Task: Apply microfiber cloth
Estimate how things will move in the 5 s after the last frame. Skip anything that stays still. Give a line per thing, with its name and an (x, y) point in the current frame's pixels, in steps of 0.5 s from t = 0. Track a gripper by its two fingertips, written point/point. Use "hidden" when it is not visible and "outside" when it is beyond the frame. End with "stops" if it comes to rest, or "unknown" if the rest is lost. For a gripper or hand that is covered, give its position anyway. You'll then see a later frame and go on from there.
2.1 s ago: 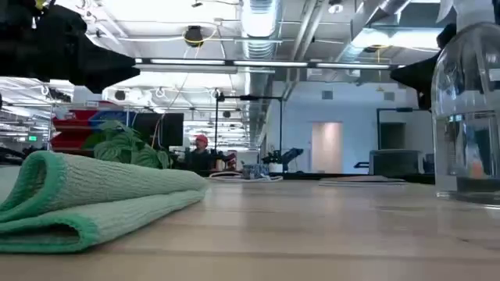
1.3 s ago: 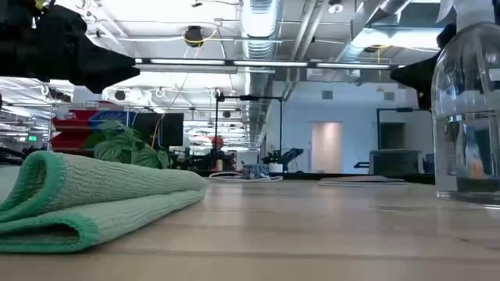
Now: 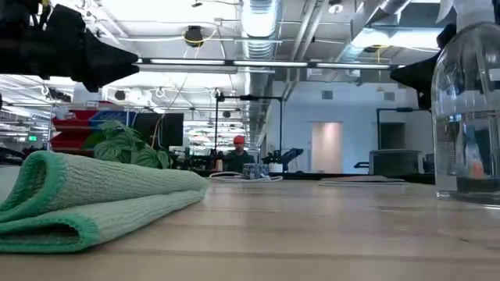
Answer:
green microfiber cloth: (92, 201) (92, 201) (92, 201) (92, 201) (221, 138) (351, 74) (431, 102) (478, 191) (456, 194) (452, 191) (452, 191)
left gripper: (140, 69)/(138, 58) (156, 48)/(153, 32) (130, 91)/(125, 78) (117, 173)/(133, 168) outside outside outside (498, 148)/(498, 137) (495, 92)/(493, 79) (473, 23)/(461, 4) (340, 61)/(348, 33)
right gripper: (390, 76)/(393, 71) (390, 76)/(393, 71) (390, 76)/(393, 71) (390, 76)/(393, 71) (390, 76)/(393, 71) (390, 76)/(393, 71) (390, 76)/(393, 71) (390, 76)/(393, 71) (390, 76)/(393, 71) (390, 76)/(393, 71) (417, 52)/(442, 40)

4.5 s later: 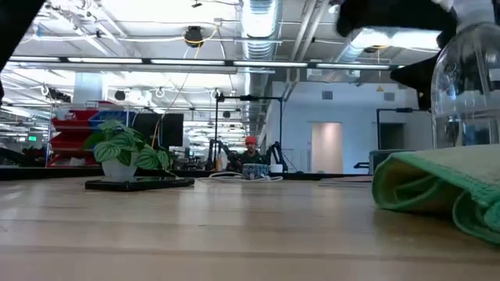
clear spray bottle: (473, 100) (473, 100) (475, 99) (478, 96) (481, 94) (483, 94) (484, 94) (480, 78) (474, 59) (344, 54) (215, 69)
left gripper: (473, 23)/(461, 4) (340, 61)/(348, 33) (284, 80)/(300, 50) (280, 85)/(296, 57) (276, 90)/(291, 65) (272, 96)/(286, 74) (271, 98)/(285, 76) (256, 87)/(269, 67) (238, 72)/(251, 56) (183, 29)/(191, 17) (148, 8)/(150, 0)
right gripper: (390, 76)/(393, 71) (417, 52)/(442, 40) outside outside outside outside outside outside outside outside outside

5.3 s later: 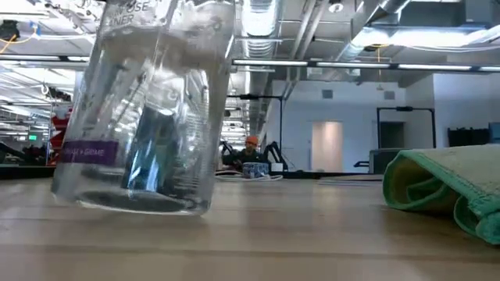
clear spray bottle: (156, 66) (165, 70) (174, 73) (163, 74) (142, 74) stops
black smartphone: hidden hidden (140, 183) hidden hidden hidden hidden hidden (261, 185) (265, 185) (277, 179)
left gripper: outside outside (82, 66)/(108, 41) (92, 68)/(110, 45) (105, 76)/(113, 57) (100, 105)/(110, 91) (96, 135)/(107, 124) (117, 158)/(129, 152) (176, 173)/(188, 169) (229, 184)/(238, 178) (248, 187)/(257, 179)
right gripper: outside outside (230, 92)/(234, 59) (229, 79)/(228, 55) (234, 69)/(225, 57) (262, 103)/(251, 93) (290, 136)/(277, 130) (304, 160)/(289, 153) (297, 171)/(278, 156) (290, 180)/(266, 163) (277, 185)/(256, 167)

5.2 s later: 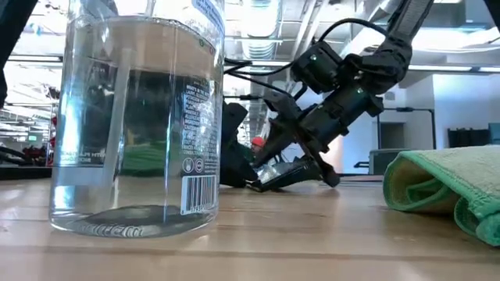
green microfiber cloth: (456, 191) (456, 191) (441, 191) (416, 190) (391, 189) (381, 188) (381, 188) (381, 188) (383, 190) stops
black smartphone: (283, 175) (324, 156) (334, 144) (324, 137) (314, 130) (313, 125) (317, 120) (321, 116) (339, 144) (353, 164) (354, 163)
left gripper: (247, 187)/(258, 179) (182, 126)/(194, 115) (148, 106)/(162, 94) (135, 114)/(151, 100) (122, 122)/(141, 107) (119, 109)/(141, 94) (121, 83)/(147, 68) (124, 57)/(154, 43) (125, 49)/(154, 34) (125, 52)/(151, 37) (123, 54)/(148, 38)
right gripper: (270, 186)/(253, 166) (314, 163)/(303, 152) (327, 150)/(320, 141) (320, 143)/(313, 134) (312, 136)/(307, 126) (309, 130)/(305, 121) (310, 124)/(304, 117) (311, 119)/(304, 113) (330, 148)/(322, 145) (380, 171)/(362, 164) (406, 176)/(388, 171)

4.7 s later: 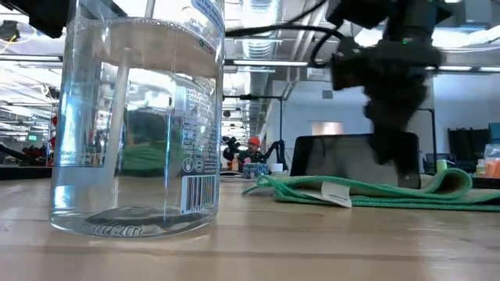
clear spray bottle: (142, 74) (142, 74) (142, 74) (142, 74) (142, 74) (142, 74) (159, 75) (166, 76) (172, 78) (188, 80) (195, 82)
black smartphone: (355, 164) (353, 162) (336, 127) (308, 70) (305, 69) (302, 67) stops
left gripper: (125, 53)/(150, 37) (122, 55)/(146, 39) (127, 42)/(147, 24) (137, 20)/(152, 0) (143, 10)/(160, 0) (148, 0)/(168, 0) outside outside outside outside outside
right gripper: (405, 173)/(381, 162) (407, 178)/(392, 177) (375, 151)/(368, 150) (321, 102)/(319, 94) (318, 100)/(315, 92) stops

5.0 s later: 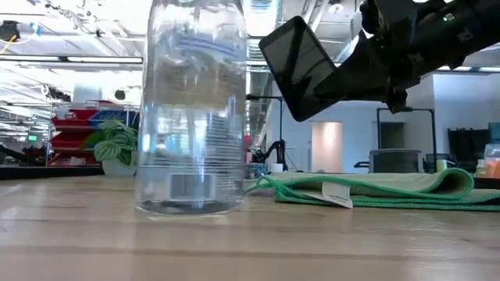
clear spray bottle: (195, 82) (196, 82) (198, 82) (206, 81) (239, 80) (257, 80) (262, 80) (263, 80) (248, 76) (240, 77) (236, 78)
left gripper: outside outside (182, 29)/(181, 17) (161, 49)/(142, 37) (183, 40)/(199, 24) (194, 23)/(211, 8) outside outside outside outside outside

